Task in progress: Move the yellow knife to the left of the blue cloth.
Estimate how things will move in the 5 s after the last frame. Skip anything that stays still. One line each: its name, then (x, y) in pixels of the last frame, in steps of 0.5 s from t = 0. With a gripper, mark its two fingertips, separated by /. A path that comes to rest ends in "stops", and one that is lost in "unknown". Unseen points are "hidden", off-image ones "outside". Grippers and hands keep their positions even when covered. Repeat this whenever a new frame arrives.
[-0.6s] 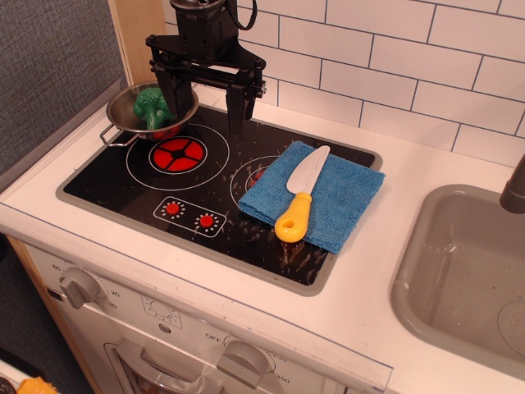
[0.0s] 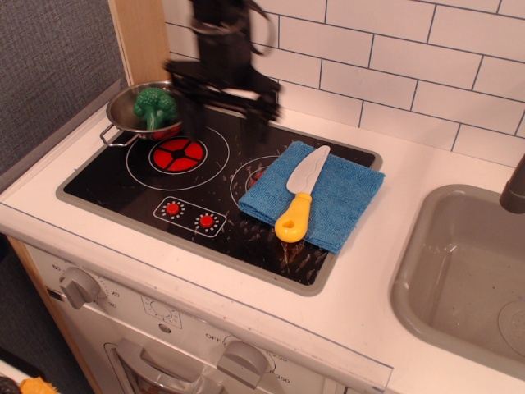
yellow-handled toy knife: (303, 195) (303, 195) (303, 195) (303, 195) (303, 195) (304, 195) (304, 195) (300, 192) (267, 153) (231, 118) (226, 137)
black robot gripper: (194, 140)/(250, 156) (225, 171)/(283, 190) (256, 202)/(315, 224) (269, 216)/(323, 237) (268, 218)/(314, 236) (266, 221)/(307, 236) (261, 224)/(305, 240) (262, 225)/(297, 237) (228, 185)/(262, 197) (190, 147)/(223, 158) (181, 146)/(223, 163)

